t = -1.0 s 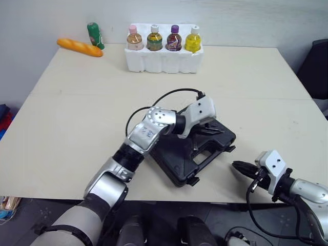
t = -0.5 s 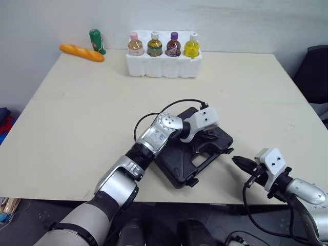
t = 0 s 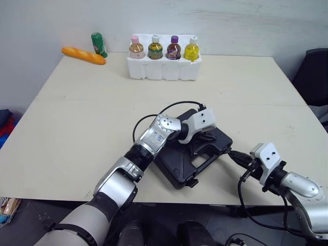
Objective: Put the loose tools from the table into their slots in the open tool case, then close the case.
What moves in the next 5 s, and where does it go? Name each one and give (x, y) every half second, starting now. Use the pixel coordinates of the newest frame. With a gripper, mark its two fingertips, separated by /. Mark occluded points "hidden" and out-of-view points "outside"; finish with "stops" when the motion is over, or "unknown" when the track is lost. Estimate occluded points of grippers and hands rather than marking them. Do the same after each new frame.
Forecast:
left gripper: (216, 139)/(216, 138) (214, 139)/(215, 137) (213, 139)/(214, 137) (213, 139)/(214, 138) (214, 138)/(215, 137) (207, 141)/(207, 139) (188, 154)/(189, 152) (185, 168)/(186, 166) stops
right gripper: (228, 153)/(229, 151) (222, 154)/(224, 152) (220, 153)/(222, 151) (222, 152)/(223, 150) (223, 157)/(225, 155) (223, 168)/(224, 165) (214, 178)/(215, 176) (204, 191)/(206, 188) (195, 189)/(196, 186) (190, 184)/(190, 181) (189, 184)/(189, 181)

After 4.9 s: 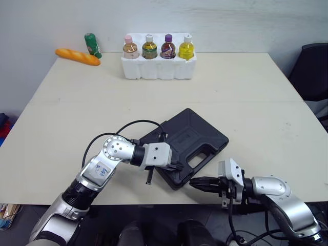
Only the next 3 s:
black plastic tool case: (182, 146) (181, 146) (183, 145) (182, 144) (179, 143) (176, 143) (174, 142)
left gripper: (182, 168)/(183, 166) (184, 168)/(185, 166) (155, 139)/(155, 137) (112, 141)/(112, 139) (106, 148)/(100, 141) (100, 155)/(87, 143) (96, 159)/(80, 143)
right gripper: (189, 183)/(190, 180) (186, 186)/(187, 182) (236, 153)/(236, 151) (263, 133)/(264, 131) (263, 135)/(270, 126) (262, 137)/(275, 122) (262, 138)/(279, 119)

